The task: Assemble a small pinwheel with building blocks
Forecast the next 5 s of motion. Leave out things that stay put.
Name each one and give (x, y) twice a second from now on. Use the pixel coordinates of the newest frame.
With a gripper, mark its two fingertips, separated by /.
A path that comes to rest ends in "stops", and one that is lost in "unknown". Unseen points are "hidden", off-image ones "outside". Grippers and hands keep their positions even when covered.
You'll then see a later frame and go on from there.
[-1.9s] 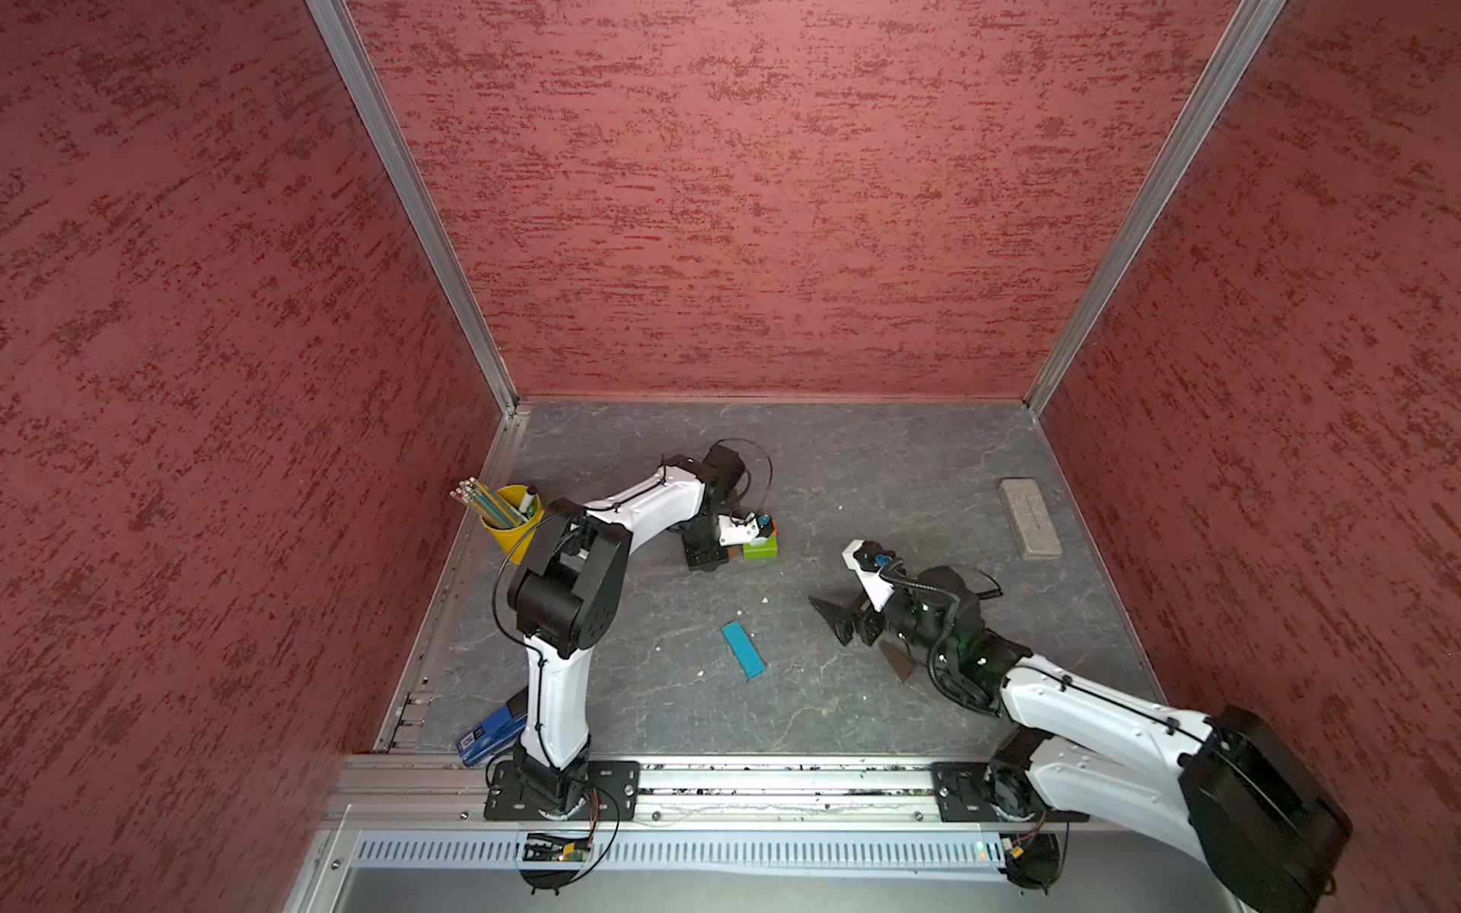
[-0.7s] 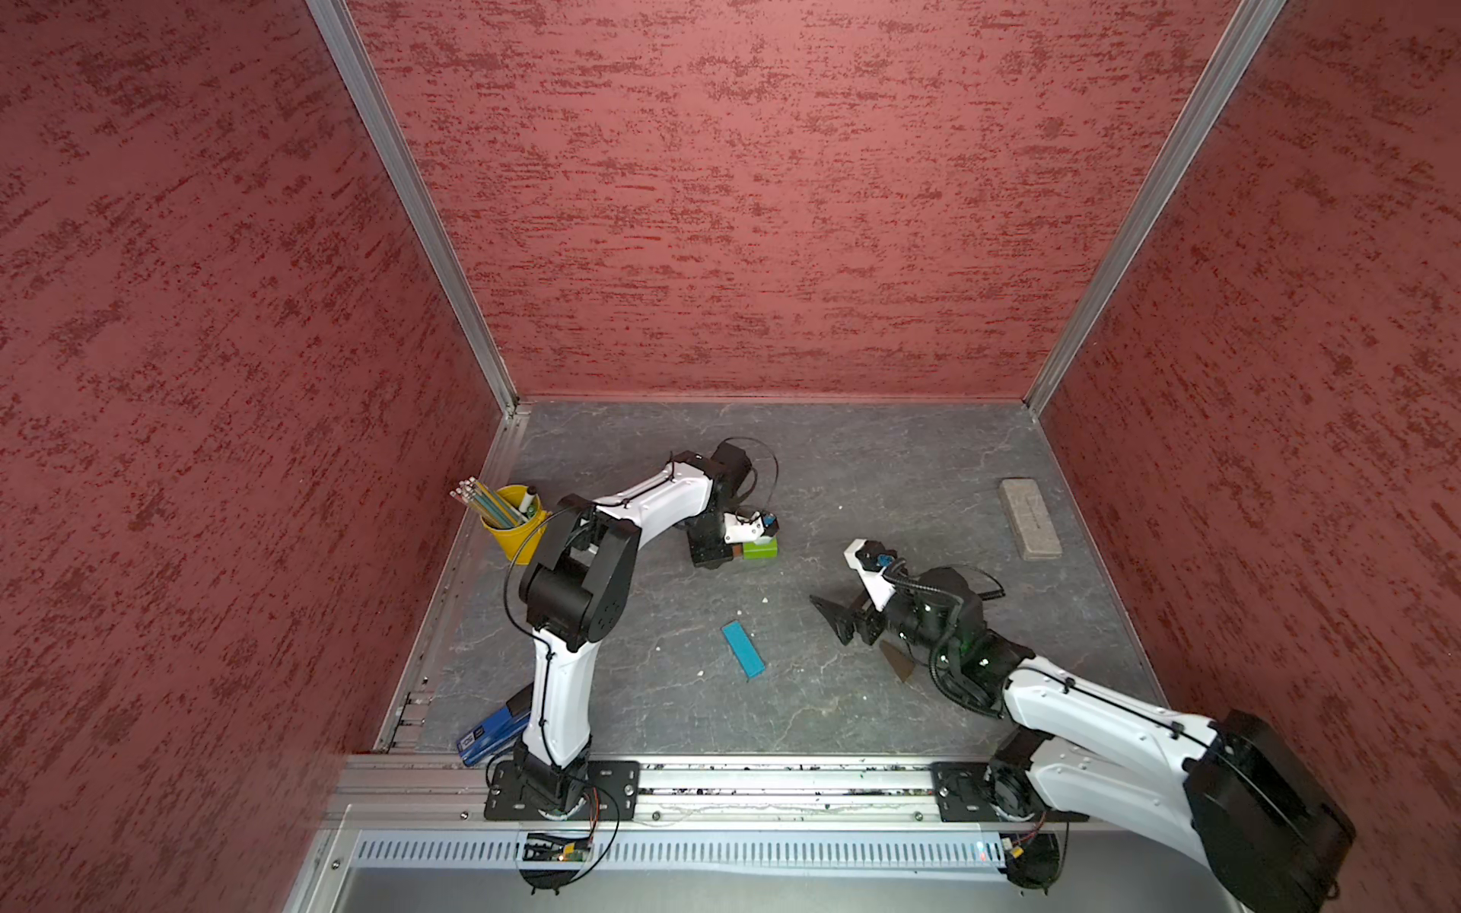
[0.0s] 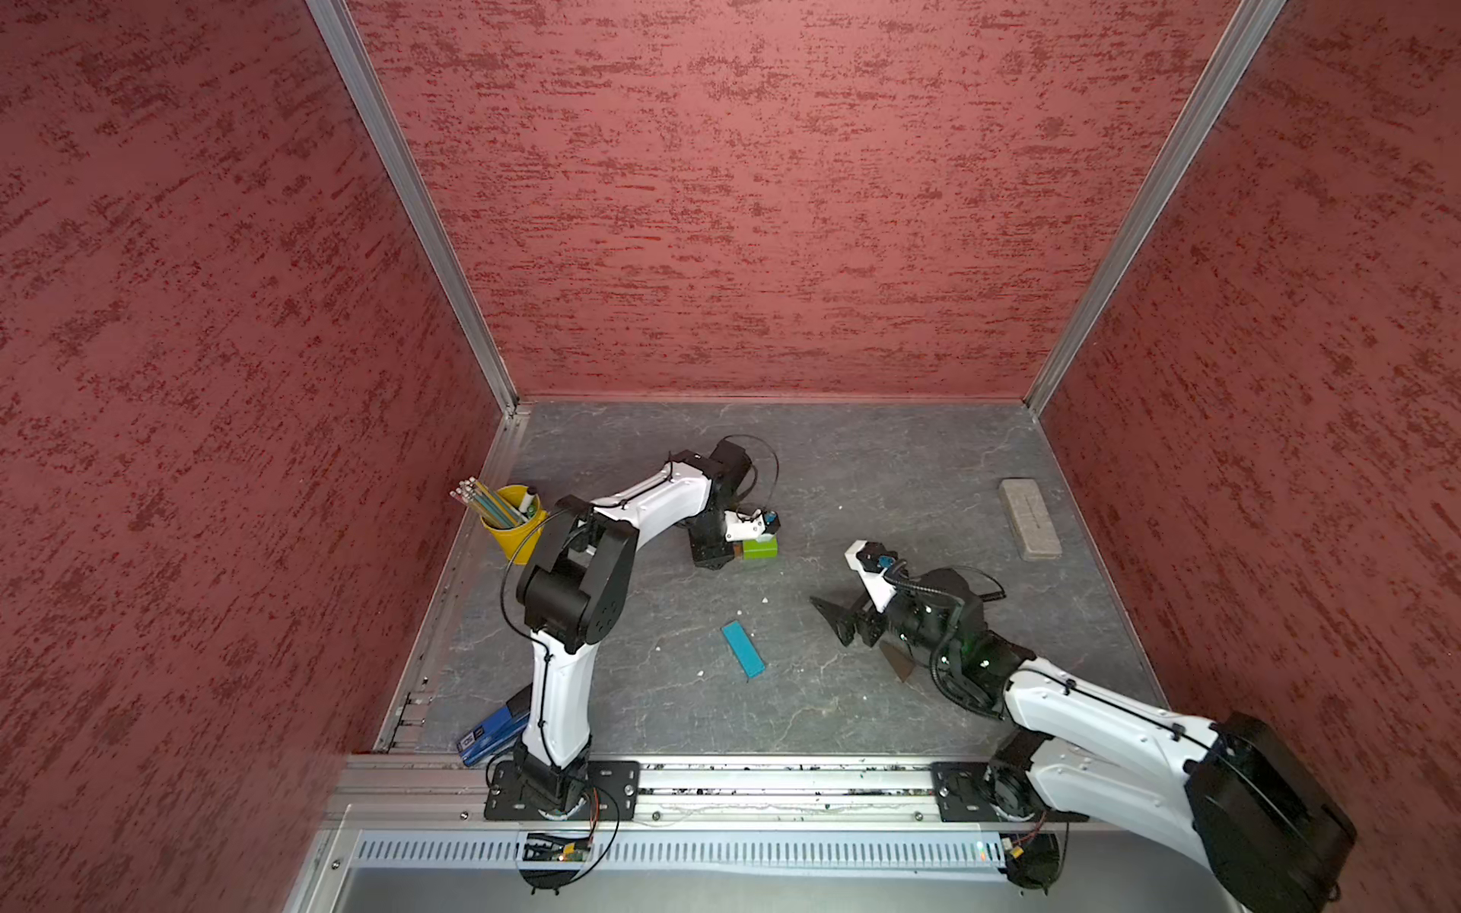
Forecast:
reddish-brown wedge block: hidden (899, 612) hidden hidden hidden hidden hidden (851, 514) hidden hidden (790, 491)
robot's left gripper: (713, 548)/(717, 568) (705, 503)/(717, 539) (704, 534)/(733, 591) (726, 558)/(749, 619) (723, 555)/(747, 616) (723, 554)/(747, 616) (721, 552)/(747, 612) (678, 523)/(719, 563) (643, 493)/(689, 506) (643, 504)/(688, 514) (637, 505)/(683, 513)
robot's right gripper: (812, 598)/(850, 557) (837, 545)/(886, 518) (876, 553)/(920, 552) (885, 610)/(920, 615) (886, 612)/(915, 615) (891, 616)/(912, 619) (890, 609)/(905, 610) (861, 540)/(874, 534) (834, 509)/(839, 495) (806, 493)/(806, 479) (805, 493)/(803, 480)

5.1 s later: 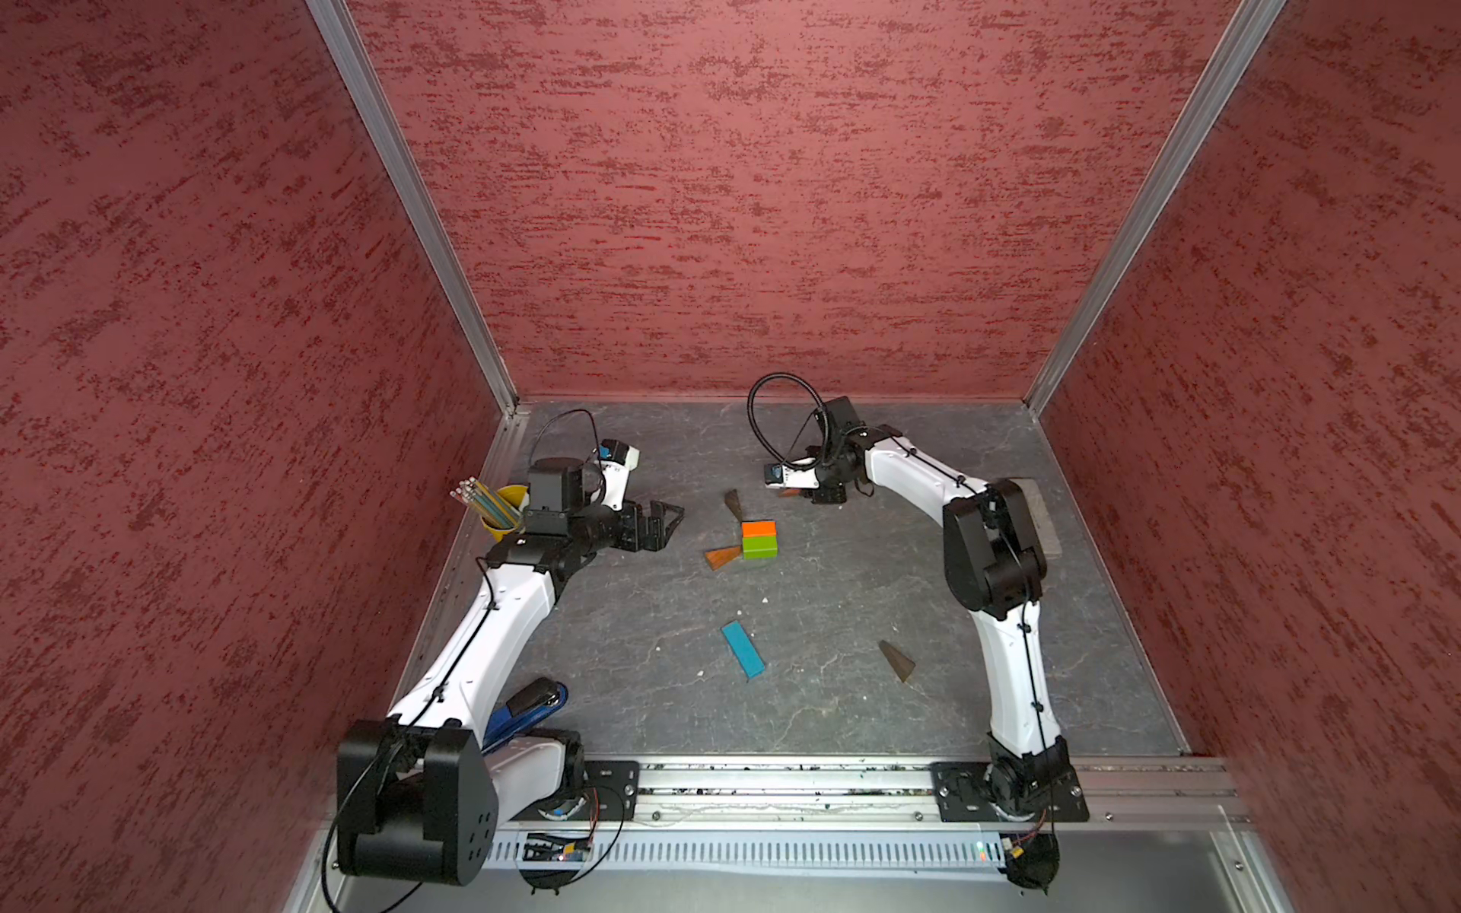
robot's right gripper: (805, 493)/(803, 479) (807, 503)/(804, 488) (805, 512)/(802, 488) (805, 459)/(822, 426) (826, 451)/(845, 444) (827, 484)/(842, 480) (820, 480)/(836, 476) (812, 482)/(827, 477) (806, 484)/(821, 479) stops

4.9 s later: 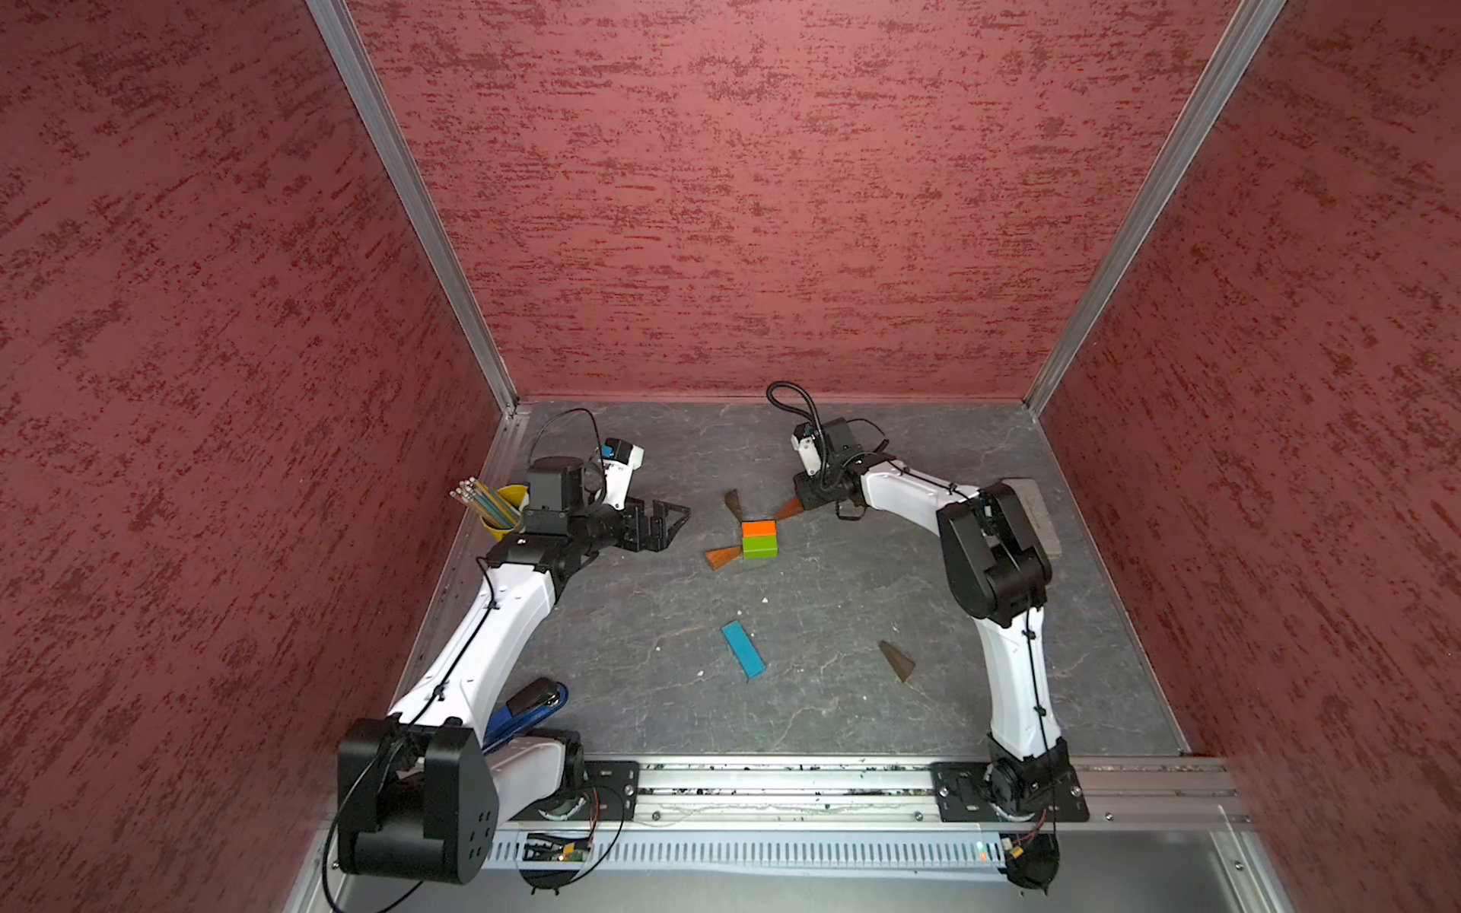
robot's left gripper: (645, 504)/(688, 513) (644, 504)/(688, 512) (644, 503)/(688, 512) (645, 503)/(689, 513) (646, 503)/(689, 513) (646, 503)/(690, 513) (646, 503)/(690, 513) (647, 504)/(690, 513) (669, 506)/(714, 521) (693, 484)/(734, 485) (692, 506)/(725, 505)
robot's right gripper: (797, 490)/(812, 485) (794, 490)/(810, 484) (812, 490)/(831, 483) (813, 507)/(831, 501) (802, 505)/(821, 499) (802, 513)/(820, 506) (789, 517)/(808, 511) (787, 517)/(806, 511) (806, 530)/(828, 523) (837, 548)/(863, 540) (843, 549)/(869, 541)

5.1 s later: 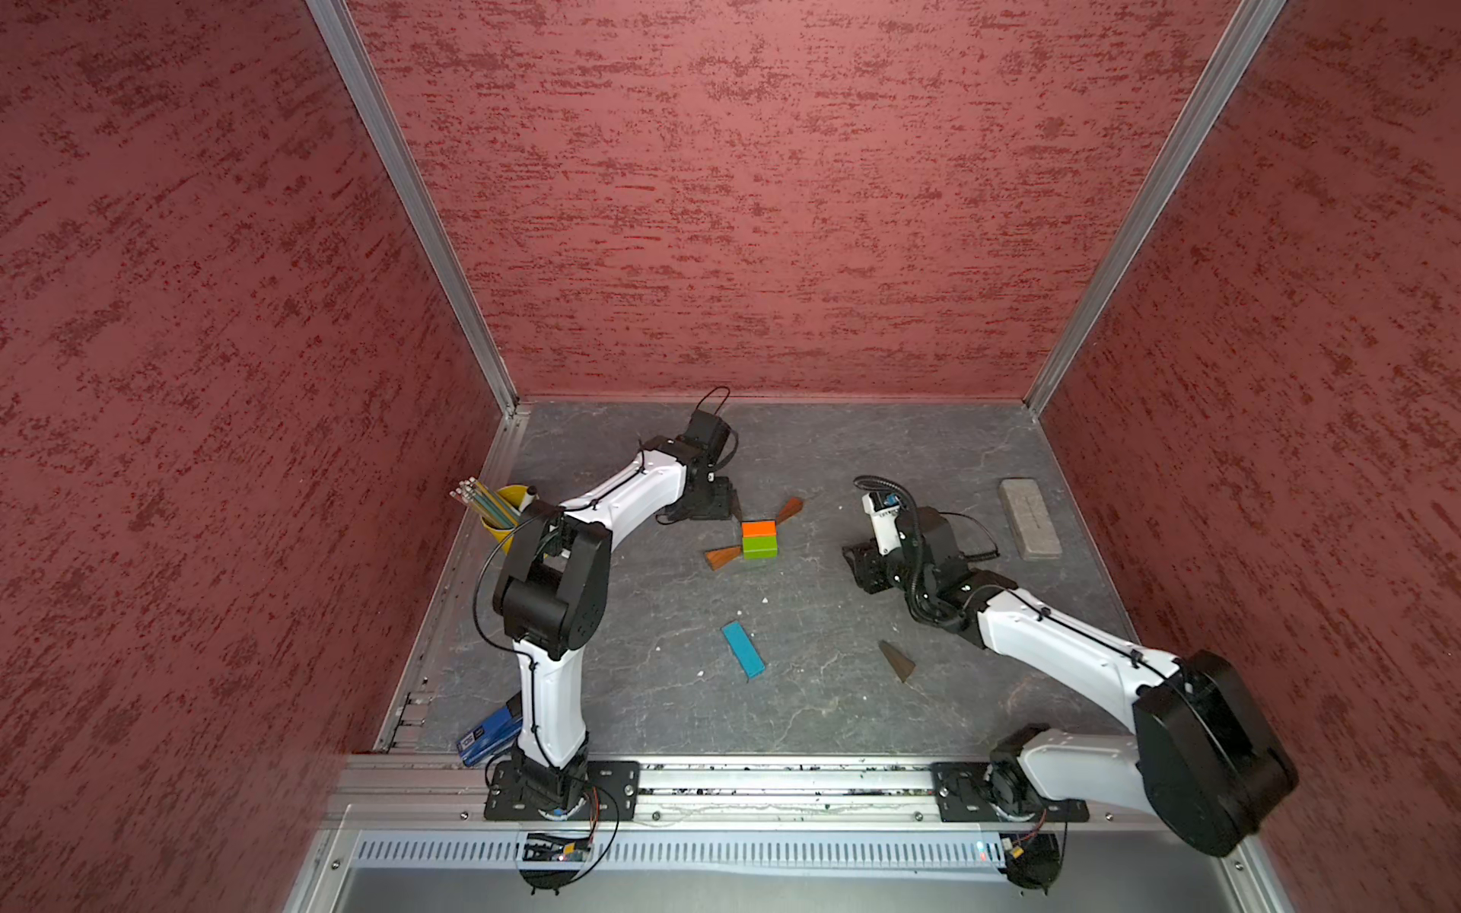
robot's left gripper: (688, 511)/(722, 511) (692, 522)/(725, 521) (698, 525)/(731, 523) (701, 519)/(734, 517) (702, 518)/(735, 517) (672, 482)/(706, 480) (691, 516)/(732, 525) (694, 542)/(740, 568) stops
robot's right gripper: (844, 550)/(870, 542) (844, 550)/(870, 542) (845, 553)/(871, 545) (844, 550)/(871, 542) (844, 549)/(871, 541) (845, 550)/(872, 542) (862, 603)/(888, 602) (874, 650)/(899, 652) (888, 654)/(917, 658) stops

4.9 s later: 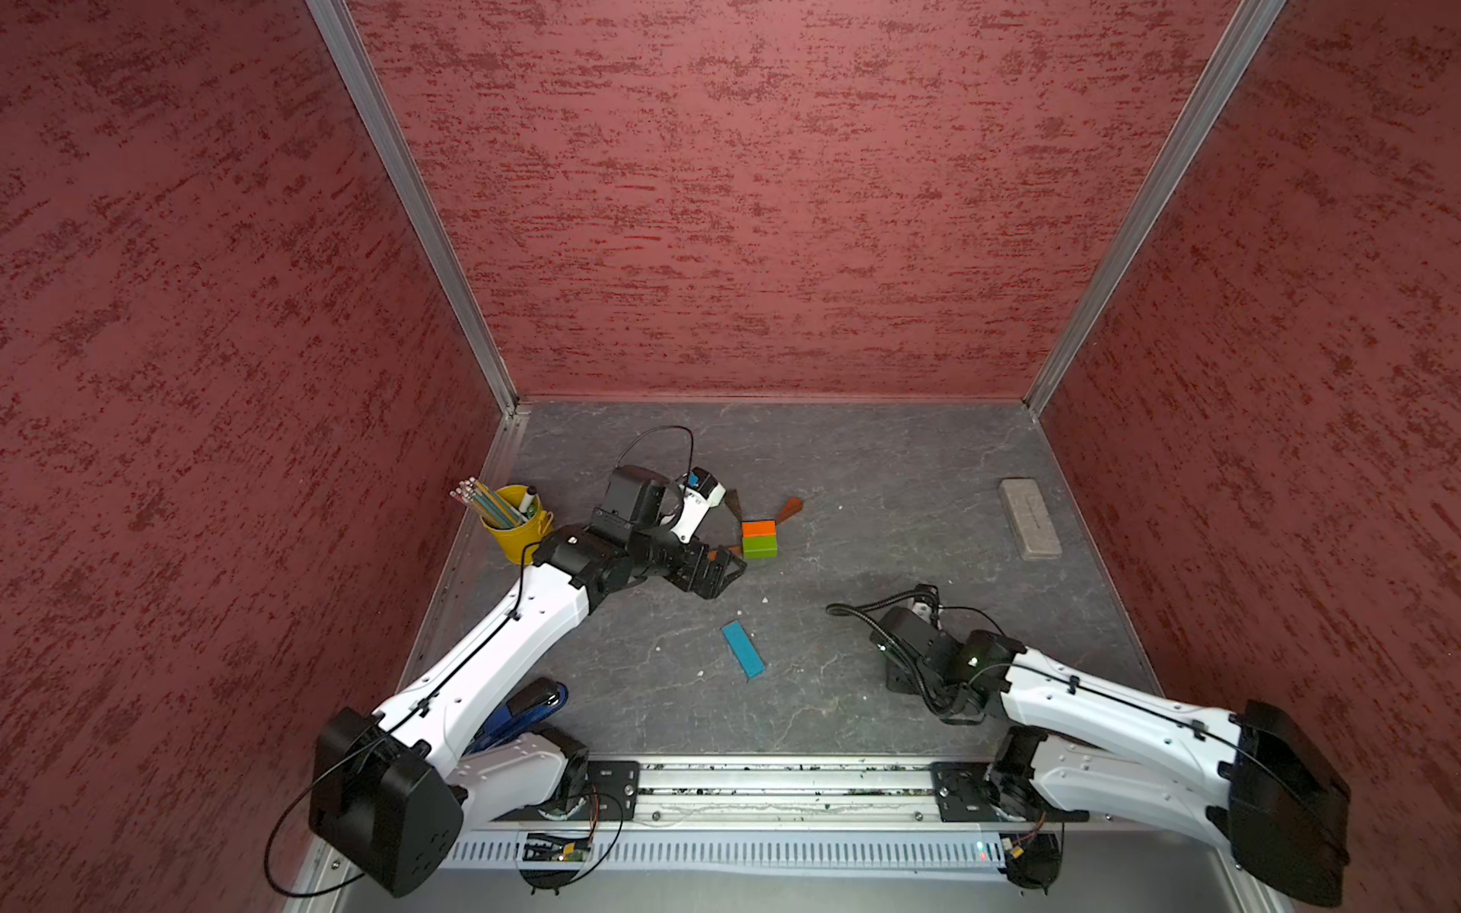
robot's left gripper: (698, 542)/(743, 568) (698, 542)/(743, 568) (697, 541)/(741, 567) (690, 540)/(736, 562) (665, 540)/(712, 549) (646, 562)/(688, 553) stops
robot's right gripper: (889, 663)/(918, 665) (883, 663)/(904, 664) (883, 663)/(898, 664) (864, 642)/(879, 641) (838, 574)/(850, 567) (806, 554)/(813, 543) (808, 555)/(814, 544) (807, 561)/(813, 550) stops

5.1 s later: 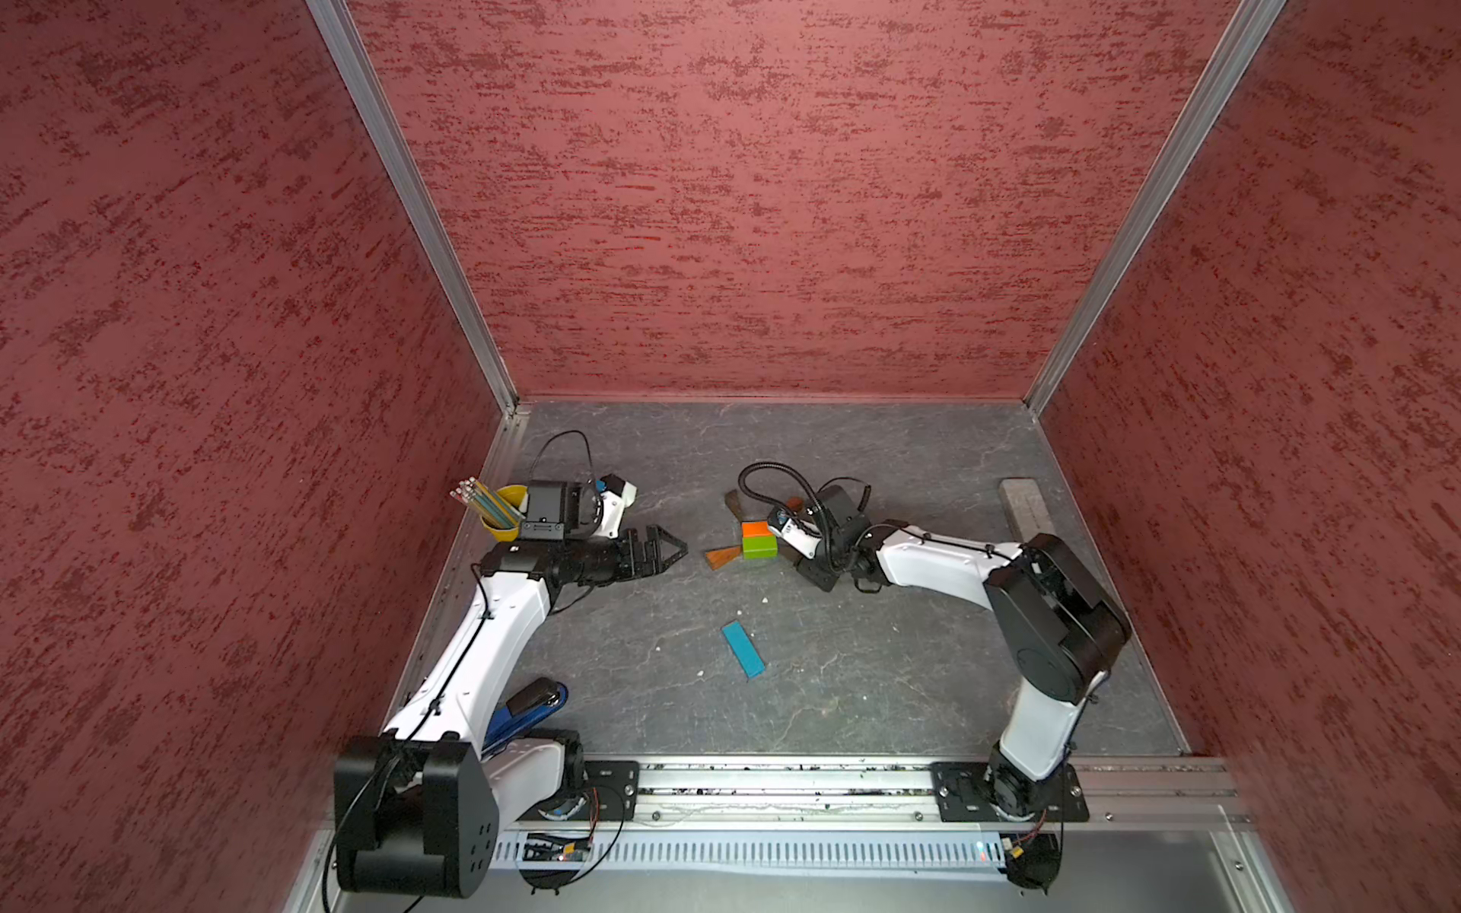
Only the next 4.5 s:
robot's left gripper: (644, 559)/(685, 549) (644, 556)/(685, 549) (629, 543)/(675, 542) (594, 546)/(643, 536) (594, 548)/(643, 537) (595, 544)/(642, 533) (621, 567)/(659, 547) stops
robot's right gripper: (800, 566)/(812, 547) (805, 543)/(822, 519) (767, 603)/(788, 579) (740, 657)/(762, 631) (736, 659)/(754, 639) (736, 652)/(750, 642) (759, 632)/(775, 630) (750, 599)/(767, 599) stops

